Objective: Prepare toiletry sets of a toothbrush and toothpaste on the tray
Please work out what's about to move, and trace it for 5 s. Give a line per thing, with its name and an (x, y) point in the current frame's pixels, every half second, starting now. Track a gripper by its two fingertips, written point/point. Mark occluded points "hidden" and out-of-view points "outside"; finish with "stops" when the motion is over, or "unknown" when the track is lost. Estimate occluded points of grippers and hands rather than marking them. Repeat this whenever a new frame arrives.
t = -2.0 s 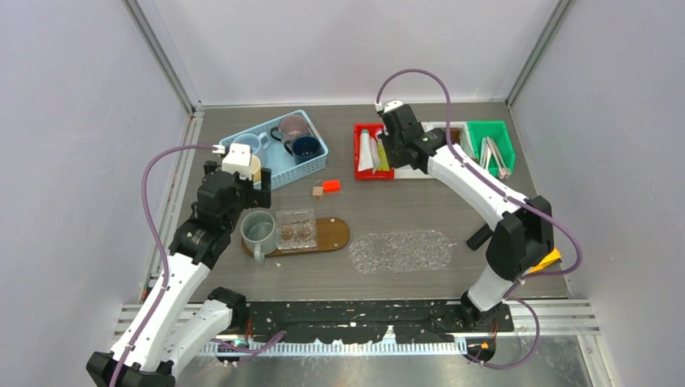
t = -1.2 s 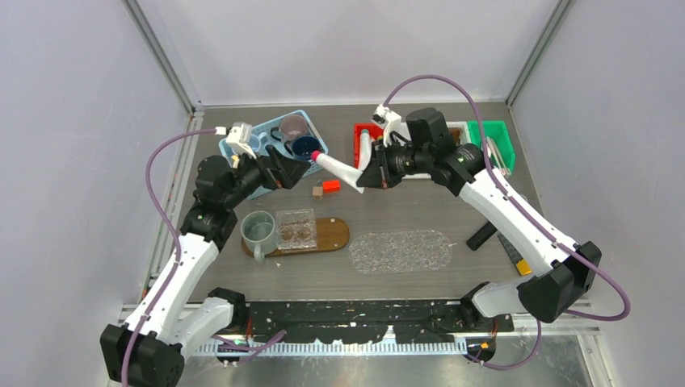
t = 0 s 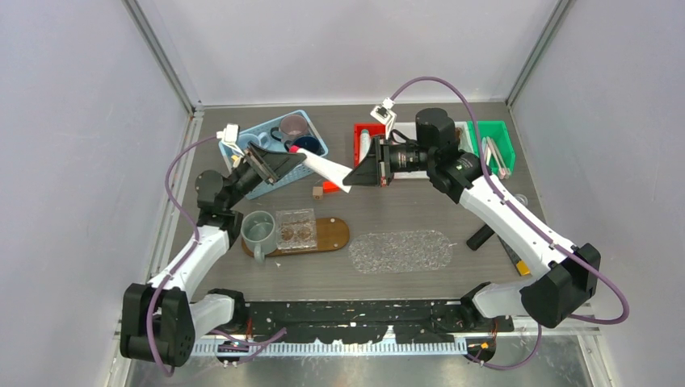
white toothpaste tube with red cap: (323, 168) (321, 166) (313, 165) (316, 157) (318, 153) (319, 159) (322, 168) (315, 196) (301, 210) (293, 215) (290, 217)
robot's left gripper: (302, 156)/(303, 154) (300, 152)/(300, 151) (288, 151)/(288, 148) (292, 149)/(291, 145) (292, 148)/(291, 143) (287, 163)/(286, 155) (252, 174)/(275, 163) (213, 164)/(251, 161) (182, 184)/(219, 172) stops
robot's right gripper: (344, 182)/(344, 182) (343, 181)/(344, 180) (337, 170)/(346, 169) (328, 165)/(336, 164) (336, 154)/(339, 154) (336, 160)/(336, 160) (337, 152)/(337, 152) (323, 192)/(323, 192) (298, 198)/(298, 198) (288, 198)/(288, 198) (287, 202)/(287, 202)

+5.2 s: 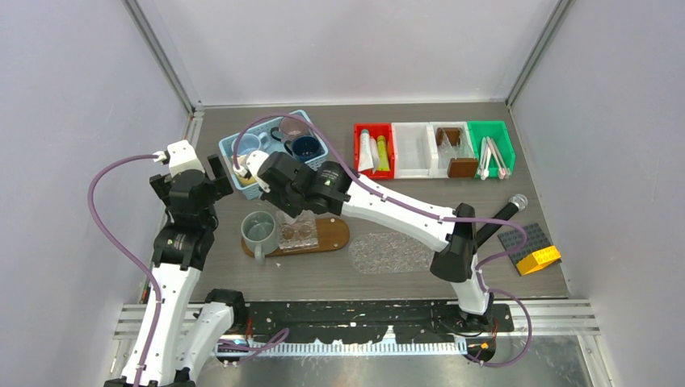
robot's right gripper: (285, 203)/(285, 203) (284, 209)/(284, 209) (280, 212)/(284, 206) (281, 217)/(293, 199) (310, 218)/(325, 199) (322, 233)/(335, 215) (321, 236)/(333, 219) (336, 205)/(353, 190) (361, 158)/(381, 159) (363, 159)/(373, 165) (364, 161)/(372, 166)

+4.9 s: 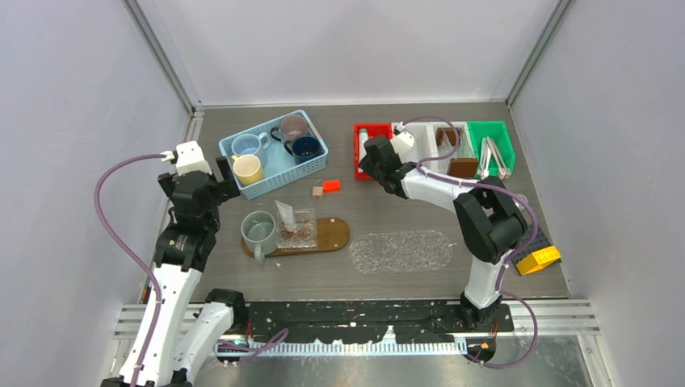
robot's left gripper: (189, 185)/(225, 174) (189, 185)/(226, 174) (190, 185)/(226, 174) (190, 185)/(226, 174) (190, 185)/(226, 174) (190, 185)/(227, 174) (191, 185)/(228, 174) (195, 184)/(231, 174) (203, 182)/(239, 175) (224, 174)/(259, 176) (268, 162)/(296, 183)
robot's right gripper: (364, 161)/(371, 166) (366, 165)/(374, 171) (364, 162)/(371, 168) (366, 163)/(373, 168) (374, 162)/(380, 165) (380, 163)/(386, 165) (378, 161)/(382, 163) (378, 161)/(378, 161) (385, 158)/(385, 158) (388, 149)/(388, 149) (388, 152)/(388, 152)

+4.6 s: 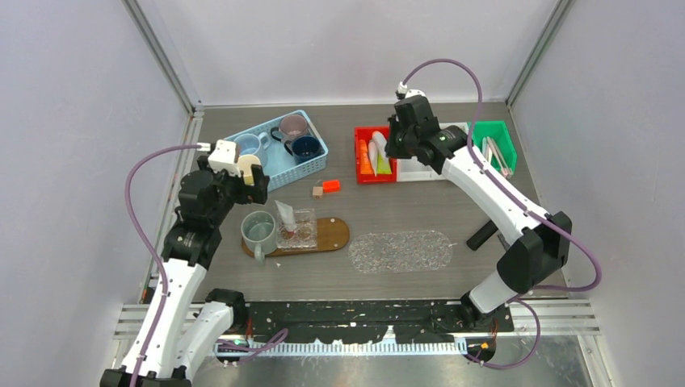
white toothpaste tube with orange cap: (381, 146) (374, 151) (361, 165) (357, 175) (354, 181) (355, 169) (354, 159) (351, 158) (351, 160) (361, 153) (339, 187)
robot's left gripper: (235, 170)/(269, 176) (280, 156)/(305, 183) (317, 155)/(329, 190) (325, 157)/(333, 185) (329, 164)/(333, 180) (329, 169)/(333, 181) (324, 170)/(329, 179) (327, 171)/(333, 180) (325, 168)/(333, 181) (288, 146)/(316, 171) (217, 152)/(255, 155)
robot's right gripper: (388, 149)/(388, 149) (387, 153)/(387, 153) (378, 166)/(378, 166) (373, 174)/(373, 174) (372, 179)/(372, 179) (368, 177)/(372, 175) (365, 160)/(377, 158) (364, 142)/(369, 143) (367, 139)/(367, 139) (372, 125)/(372, 125) (337, 163)/(337, 163)

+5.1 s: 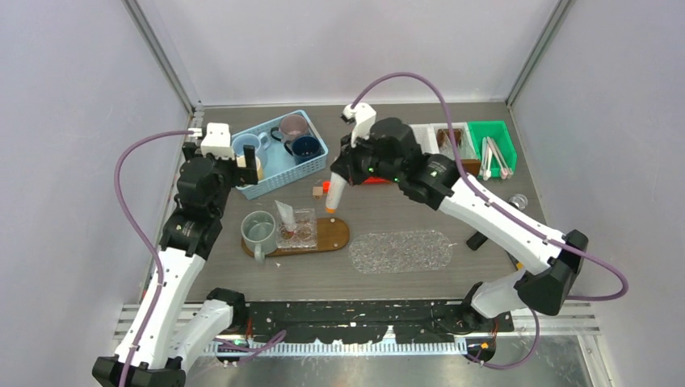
white toothpaste tube with orange cap: (336, 191) (316, 201) (305, 205) (301, 207) (300, 209) (301, 210) (302, 212) stops
robot's left gripper: (214, 154)/(253, 156) (190, 169)/(230, 163) stops
robot's right gripper: (335, 165)/(335, 165) (308, 181)/(308, 181) (298, 181)/(298, 181) (292, 186)/(292, 186) (292, 186)/(292, 186) (292, 189)/(292, 189) (293, 191)/(293, 191) (293, 196)/(294, 196) (293, 199)/(294, 198) (291, 201)/(294, 198) (289, 201)/(302, 190)

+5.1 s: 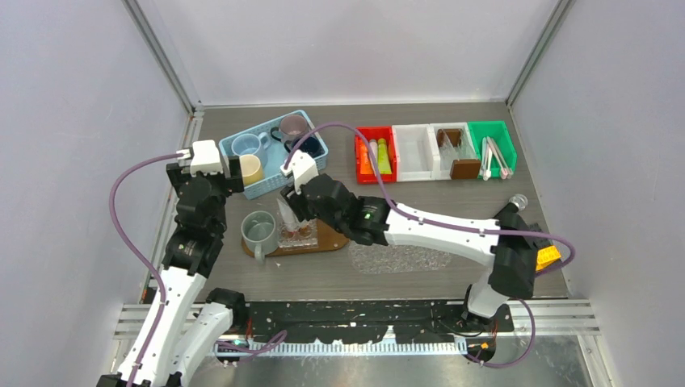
robot's left gripper: (190, 168)/(229, 164) (190, 169)/(229, 164) (190, 168)/(229, 164) (190, 168)/(229, 164) (191, 168)/(230, 164) (191, 168)/(230, 164) (192, 168)/(231, 164) (195, 168)/(234, 164) (202, 167)/(241, 164) (213, 165)/(251, 166) (212, 166)/(251, 168)
robot's right gripper: (290, 200)/(303, 188) (315, 211)/(328, 199) (325, 225)/(338, 213) (321, 234)/(333, 222) (319, 238)/(330, 226) (319, 238)/(330, 226) (322, 226)/(338, 210) (354, 195)/(379, 182) (433, 153)/(464, 157) (506, 137)/(524, 149) (497, 149)/(507, 153)

